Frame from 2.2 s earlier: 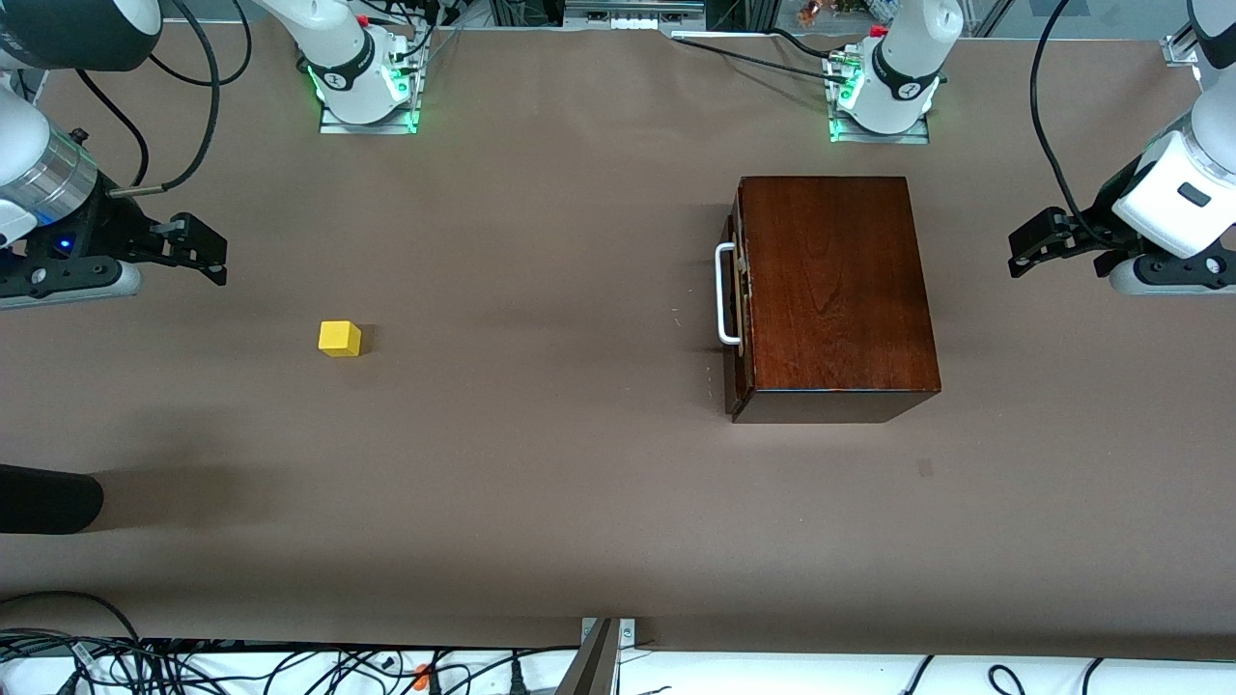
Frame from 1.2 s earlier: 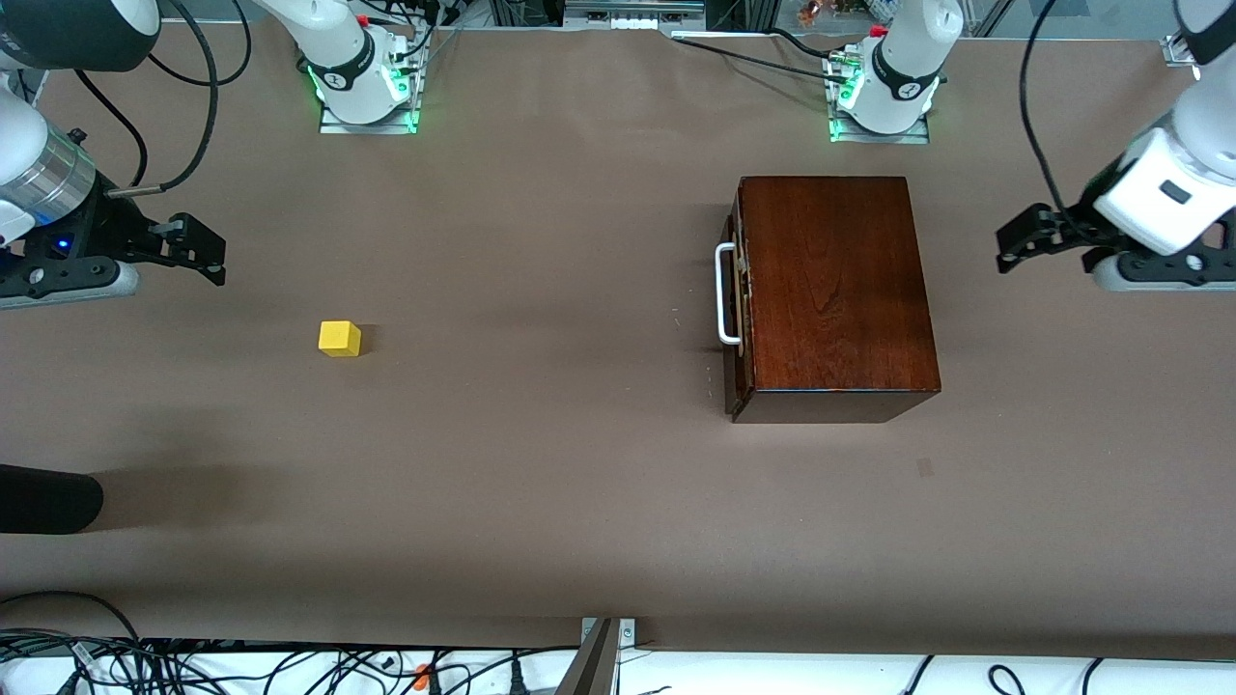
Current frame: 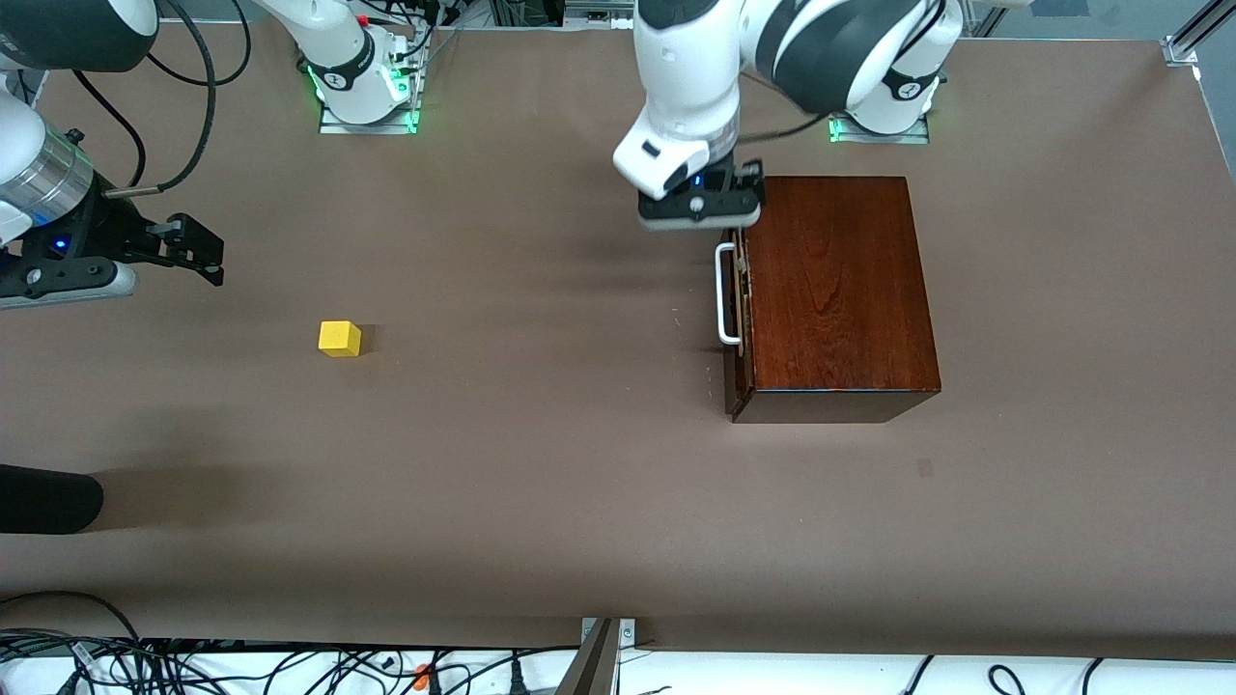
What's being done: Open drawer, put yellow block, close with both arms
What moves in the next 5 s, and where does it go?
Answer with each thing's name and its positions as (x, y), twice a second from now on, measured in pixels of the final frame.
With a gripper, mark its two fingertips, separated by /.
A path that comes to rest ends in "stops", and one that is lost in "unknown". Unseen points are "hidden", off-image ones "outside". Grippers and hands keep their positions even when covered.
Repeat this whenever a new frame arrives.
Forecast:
wooden drawer with white handle: (819, 299) (819, 299) (819, 299) (819, 299) (819, 299) (817, 299) (798, 299) (766, 299) (746, 299) (725, 299) (713, 299)
robot's left gripper: (671, 219)/(737, 216) (679, 276)/(739, 272) (677, 293)/(734, 288) (678, 296)/(732, 292) (676, 298)/(729, 295) (668, 303)/(721, 298) (645, 303)/(698, 299) (616, 299)/(668, 298) (605, 301)/(657, 298) (574, 301)/(626, 299) (559, 302)/(613, 300)
robot's right gripper: (135, 288)/(217, 279) (134, 288)/(216, 280) (134, 288)/(216, 280) (134, 288)/(216, 280) (134, 288)/(216, 280) (133, 288)/(214, 280) (133, 287)/(215, 279) (144, 277)/(223, 264) (167, 283)/(242, 266) (202, 310)/(271, 294) (225, 326)/(288, 312)

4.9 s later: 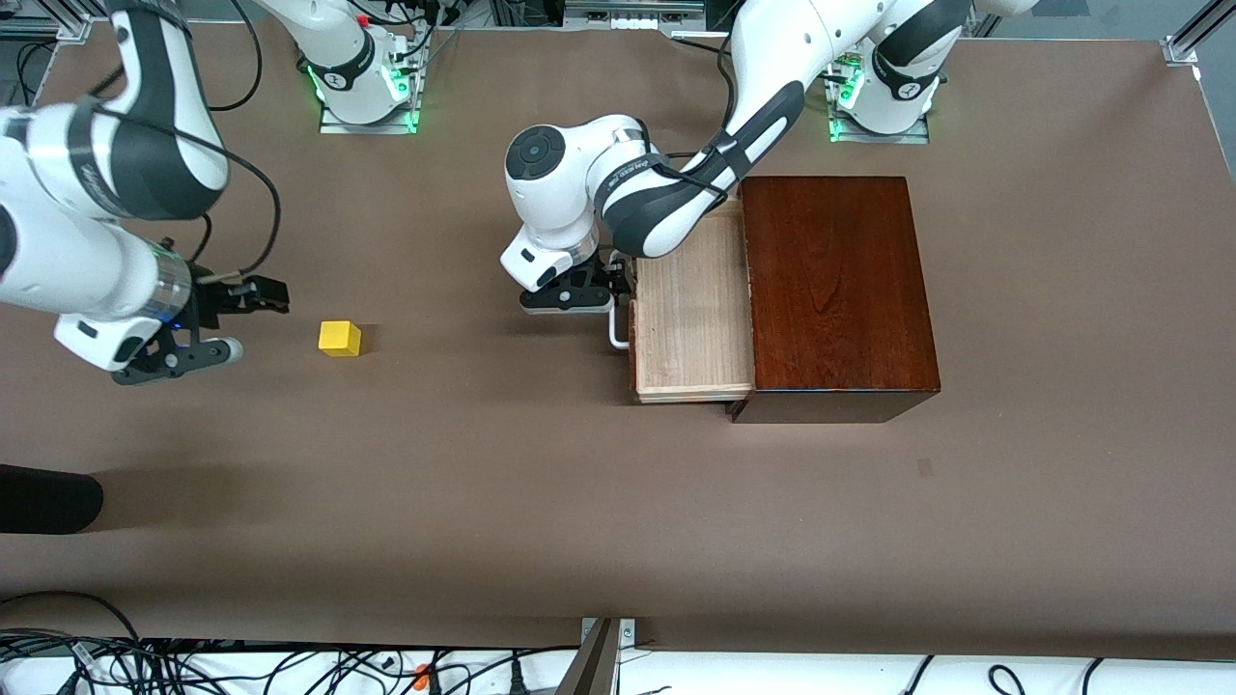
yellow block: (340, 338) (340, 338) (340, 338) (342, 338) (361, 344) (457, 320) (596, 280) (650, 266) (662, 266) (662, 279) (661, 295)
robot's left gripper: (560, 301)/(613, 300) (585, 281)/(650, 278) (786, 288)/(859, 286) (922, 311)/(995, 307) (1002, 283)/(1077, 286) (1014, 262)/(1091, 267) (1027, 259)/(1108, 265) stops
robot's right gripper: (218, 321)/(282, 306) (268, 345)/(324, 333) (292, 352)/(344, 342) (313, 348)/(355, 340) (328, 352)/(357, 345) (415, 349)/(442, 326) (600, 292)/(613, 261) (656, 279)/(661, 250) (672, 274)/(673, 246) (668, 295)/(667, 267) (665, 308)/(665, 281)

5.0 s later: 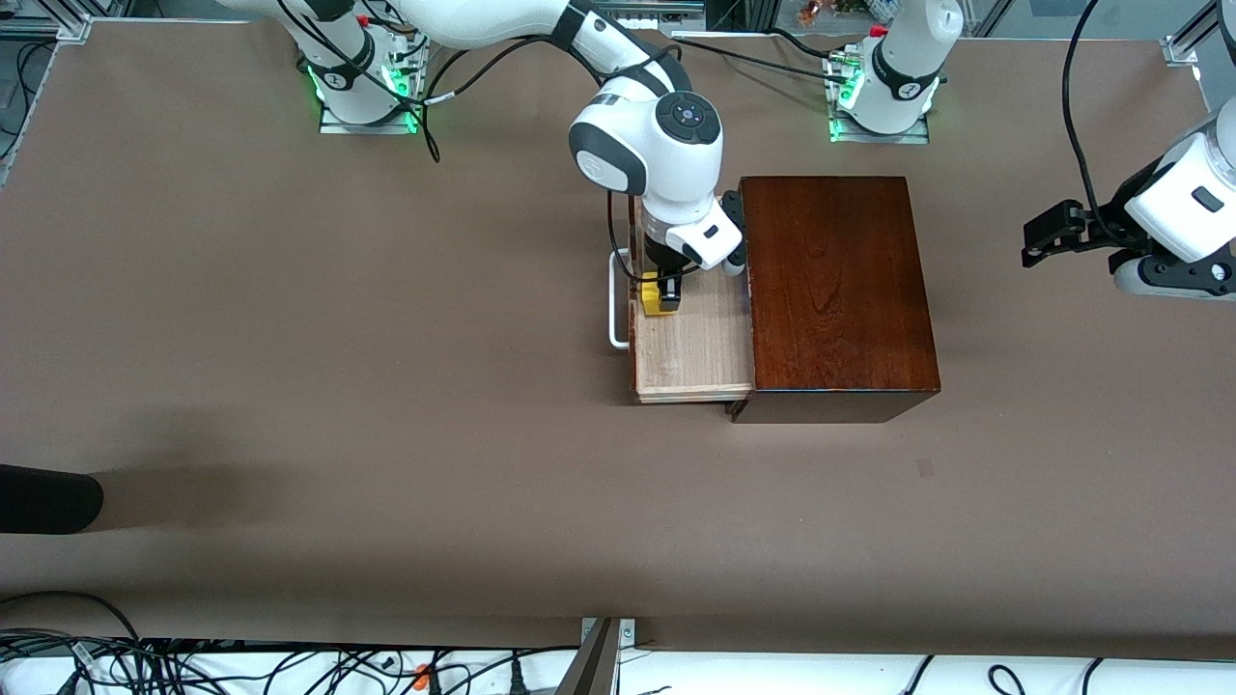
yellow block: (661, 295) (661, 299) (661, 299) (661, 299) (661, 299) (661, 299) (661, 299) (661, 299) (662, 299) (671, 299) (708, 298)
wooden drawer with white handle: (713, 299) (713, 299) (713, 299) (713, 299) (713, 299) (713, 299) (713, 299) (713, 299) (714, 299) (724, 299) (762, 299)
robot's left gripper: (1028, 258)/(1109, 265) (1028, 258)/(1109, 265) (1028, 258)/(1109, 265) (971, 248)/(1052, 263) (803, 189)/(873, 226) (663, 172)/(701, 227) (616, 203)/(621, 257) (617, 247)/(617, 297) (619, 260)/(618, 309) (629, 265)/(629, 315) (663, 264)/(666, 315)
robot's right gripper: (665, 308)/(665, 281) (660, 322)/(661, 273) (537, 323)/(565, 263) (324, 333)/(390, 274) (142, 275)/(228, 224) (91, 240)/(173, 197) (120, 231)/(199, 214) (122, 227)/(200, 227) stops

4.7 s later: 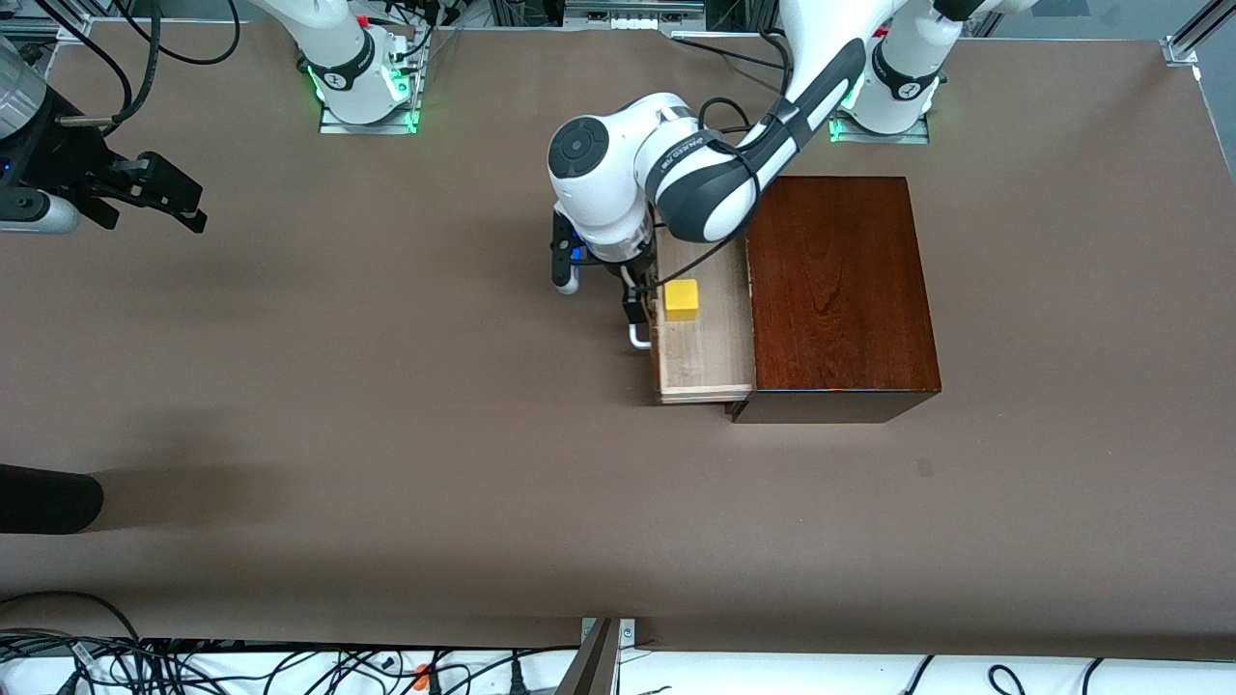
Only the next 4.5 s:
yellow block: (680, 299) (727, 298) hidden hidden hidden hidden hidden hidden hidden hidden
wooden drawer with white handle: (734, 299) (781, 299) (814, 299) stops
robot's left gripper: (645, 265)/(646, 315) (683, 264)/(688, 316) (730, 268)/(742, 320) (714, 271)/(727, 323) (687, 275)/(723, 328) (843, 305)/(909, 354) (971, 278)/(1055, 304) (1018, 248)/(1102, 263) stops

